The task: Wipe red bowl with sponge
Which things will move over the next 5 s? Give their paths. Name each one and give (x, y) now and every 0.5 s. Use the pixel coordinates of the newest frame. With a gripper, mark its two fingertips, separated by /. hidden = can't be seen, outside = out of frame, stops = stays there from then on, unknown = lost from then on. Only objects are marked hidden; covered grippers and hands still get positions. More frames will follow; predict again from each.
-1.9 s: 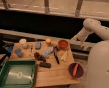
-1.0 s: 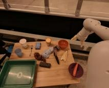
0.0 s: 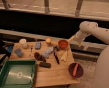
robot's right gripper: (70, 42)/(80, 46) (59, 39)/(69, 43) (49, 39)/(59, 41) (49, 39)/(60, 41) (44, 36)/(55, 36) (37, 36)/(47, 35) (34, 38)/(44, 36) (35, 37)/(44, 36) (36, 37)/(45, 37) (35, 39)/(44, 39) (34, 41)/(43, 40)

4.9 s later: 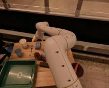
robot's right gripper: (34, 41)/(43, 40) (34, 42)/(43, 41) (36, 43)/(45, 42) (36, 43)/(45, 42) (36, 42)/(45, 42) (37, 42)/(45, 41) (36, 43)/(44, 43) (37, 43)/(44, 43) (39, 43)/(41, 43) (38, 44)/(40, 44) (38, 42)/(40, 42)

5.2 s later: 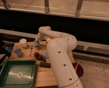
blue sponge: (37, 43) (40, 42) (47, 38) (50, 38) (53, 39) (56, 39) (61, 40) (62, 40) (61, 41) (62, 42) (64, 42)
robot's right gripper: (38, 40)/(41, 40) (42, 38)/(45, 38) (49, 35)/(52, 36) (56, 36)/(59, 37) (57, 36)/(59, 37) (59, 36)/(62, 37) (64, 38)/(67, 39) (65, 38)/(67, 39) (64, 39)/(66, 40) (65, 39)/(67, 40) (67, 40)/(70, 41)

